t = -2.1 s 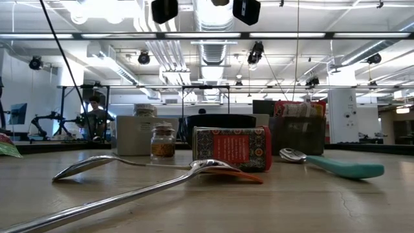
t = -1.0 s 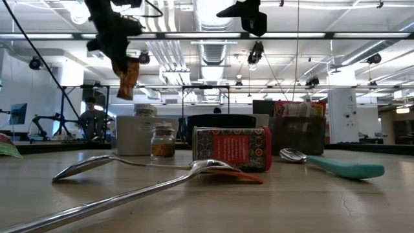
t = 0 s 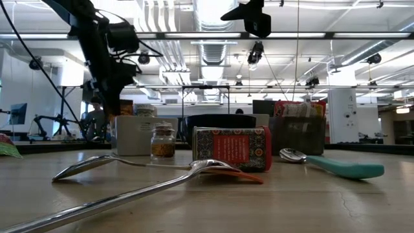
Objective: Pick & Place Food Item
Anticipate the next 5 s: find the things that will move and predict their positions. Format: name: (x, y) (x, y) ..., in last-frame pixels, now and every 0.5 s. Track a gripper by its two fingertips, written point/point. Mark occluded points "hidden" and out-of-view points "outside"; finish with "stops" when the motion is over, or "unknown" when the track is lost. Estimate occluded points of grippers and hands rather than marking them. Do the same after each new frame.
robot's left gripper: (118, 114)/(118, 114) (122, 116)/(122, 116) (121, 123)/(121, 123) (116, 123)/(123, 123) (126, 107)/(135, 105) (101, 78)/(109, 68) (9, 71)/(11, 50) outside outside outside outside
robot's right gripper: outside/(222, 18) outside/(222, 17) outside/(222, 16) outside/(222, 16) outside/(222, 16) outside/(224, 19) outside/(224, 19) outside/(225, 21) outside/(226, 15) outside/(226, 14) outside/(226, 11)

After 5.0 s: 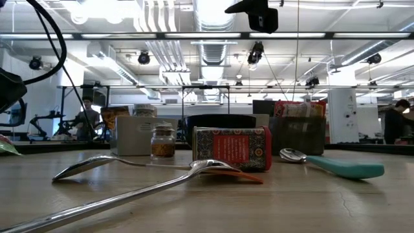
white snack bag with red and green edges: (2, 144) (14, 116) (63, 92) (131, 56) (138, 54) (146, 52) (151, 51) (154, 51) (153, 48) (163, 34) (206, 39)
robot's left gripper: outside outside (65, 32)/(65, 32) (130, 10)/(130, 10) (149, 14)/(149, 14) (156, 7)/(156, 7) (153, 9)/(153, 9) (154, 8)/(154, 8) (153, 8)/outside (148, 5)/outside outside
robot's right gripper: outside/(226, 11) outside/(227, 6) outside/(203, 2) outside/(176, 17) (166, 4)/(168, 27) (155, 10)/(158, 32) (147, 6)/(150, 28) (149, 14)/(149, 16) (150, 12)/(150, 12) outside (202, 8)/(202, 8)

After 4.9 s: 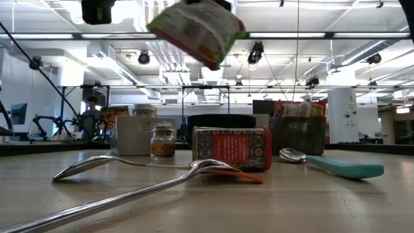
white snack bag with red and green edges: (198, 32) (238, 64) (279, 95) (287, 108) (288, 116) (289, 123) (289, 126) stops
robot's left gripper: outside (127, 8)/outside (126, 10)/outside (123, 15)/outside (124, 15)/outside (124, 16)/outside (124, 16)/outside (123, 17)/outside (123, 18)/outside (123, 18)/outside (117, 28)/(123, 1)
robot's right gripper: (190, 4)/(190, 4) (248, 44)/(248, 44) (268, 86)/(268, 86) (268, 97)/(268, 97) (268, 109)/(268, 109) (272, 122)/(272, 122) (272, 125)/(272, 125) (275, 122)/(274, 123) (279, 119)/(279, 122) (272, 104)/(275, 109) (267, 51)/(266, 63)

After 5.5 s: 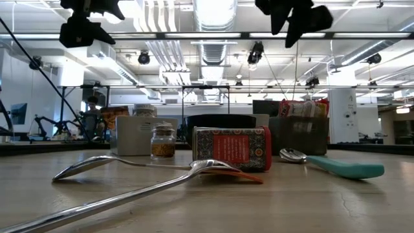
teal-handled spoon: (332, 164) (332, 164) (332, 164) (335, 164) (337, 159) (300, 134) (264, 109) (242, 95) hidden hidden hidden
robot's right gripper: (274, 38)/(286, 49) (292, 77)/(314, 85) (293, 134)/(317, 136) (304, 171)/(324, 170) (321, 156)/(323, 156) (286, 60)/(287, 61) (240, 73)/(241, 74) (228, 106)/(229, 106) (224, 124)/(225, 124) (226, 125)/(228, 126) (233, 134)/(235, 134)

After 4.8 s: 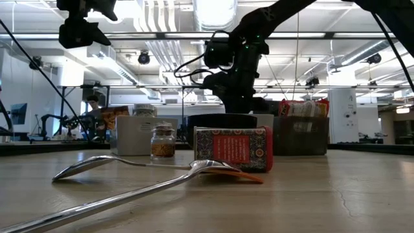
small glass spice jar: (163, 142) (163, 142) (163, 142) (163, 142) (163, 142) (163, 142) (163, 142) (163, 142) (162, 142) (158, 142) (159, 118)
robot's left gripper: (110, 45)/(116, 22) (110, 45)/(116, 22) (110, 45)/(116, 22) (110, 45)/(116, 22) (126, 58)/(126, 39) (166, 75)/(161, 69) (171, 107)/(153, 104) (171, 128)/(153, 129) (171, 135)/(153, 136) (167, 138)/(157, 138) (163, 121)/(155, 119)
robot's right gripper: (230, 129)/(231, 129) (230, 134)/(231, 135) (233, 141)/(237, 142) (226, 136)/(233, 140) (230, 83)/(241, 94) (266, 31)/(274, 44) (297, 26)/(303, 38) (301, 31)/(308, 43) stops

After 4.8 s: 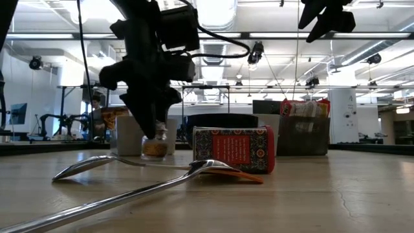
small glass spice jar: (155, 141) (166, 84) (138, 71) (128, 95) (121, 110) hidden hidden hidden hidden hidden hidden
white plastic bin: (145, 136) (145, 136) (145, 136) (145, 136) (145, 136) (145, 136) (145, 136) (142, 136) (139, 136) (134, 135) (133, 135)
robot's left gripper: (162, 137)/(153, 136) (168, 84)/(164, 78) (138, 70)/(141, 64) (115, 98)/(119, 95) (127, 105)/(132, 102) (125, 117)/(131, 114) (126, 128)/(130, 126) (122, 133)/(126, 132) (119, 137)/(123, 136) (113, 138)/(118, 137) (112, 130)/(117, 127)

